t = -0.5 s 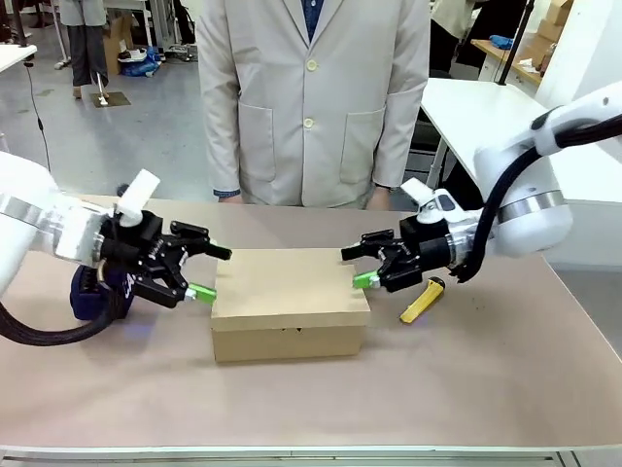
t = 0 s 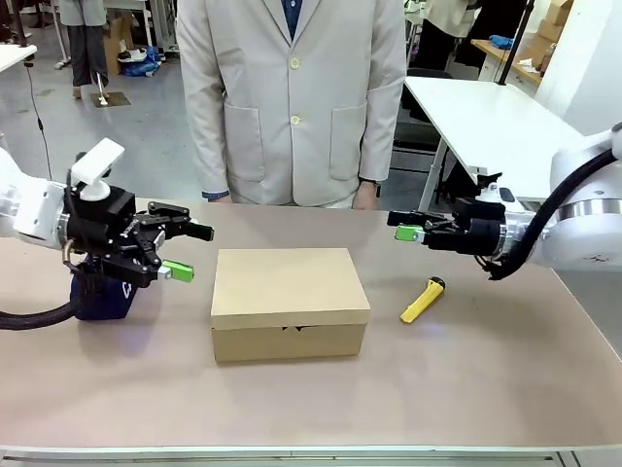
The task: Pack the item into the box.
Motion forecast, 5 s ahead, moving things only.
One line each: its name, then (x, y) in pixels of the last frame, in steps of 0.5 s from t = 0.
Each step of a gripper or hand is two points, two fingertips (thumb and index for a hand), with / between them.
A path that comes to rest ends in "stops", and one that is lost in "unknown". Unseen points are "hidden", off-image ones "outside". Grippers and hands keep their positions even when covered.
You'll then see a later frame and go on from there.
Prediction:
brown cardboard box: (290, 305) (290, 305) (290, 305) (290, 305) (290, 305) (290, 305) (295, 293) (303, 275) (302, 274) (299, 271) (297, 268)
hand on the left: (232, 222)/(225, 233) (235, 222)/(228, 233) (238, 222)/(231, 233) (248, 222)/(241, 233) (255, 205)/(248, 215) (243, 207)/(238, 225) (249, 216)/(253, 245) (273, 223)/(297, 249) (230, 282)/(269, 318) (235, 258)/(255, 284) (241, 235)/(240, 249)
hand on the right: (354, 215)/(360, 229) (357, 215)/(363, 229) (360, 216)/(366, 229) (370, 218)/(376, 231) (370, 207)/(373, 218) (367, 210)/(363, 230) (371, 249)/(370, 288) (350, 232)/(349, 268) (317, 199)/(308, 218) (328, 216)/(332, 234) (338, 233)/(356, 250)
robot's left gripper: (195, 277)/(215, 237) (161, 241)/(183, 219) (19, 209)/(35, 224) outside outside stops
robot's right gripper: (384, 222)/(394, 233) (408, 221)/(419, 220) (499, 239)/(518, 216) (534, 258)/(550, 234) (537, 254)/(555, 230) stops

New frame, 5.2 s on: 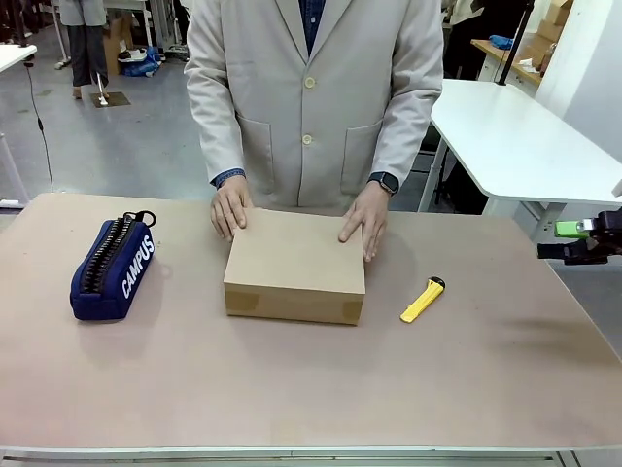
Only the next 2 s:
hand on the left: (243, 226)/(234, 235) (246, 228)/(234, 237) (250, 230)/(234, 239) (240, 223)/(229, 233) (230, 216)/(224, 228)
hand on the right: (342, 239)/(365, 256) (344, 239)/(364, 254) (345, 239)/(363, 253) (349, 225)/(361, 238) (353, 211)/(360, 224)

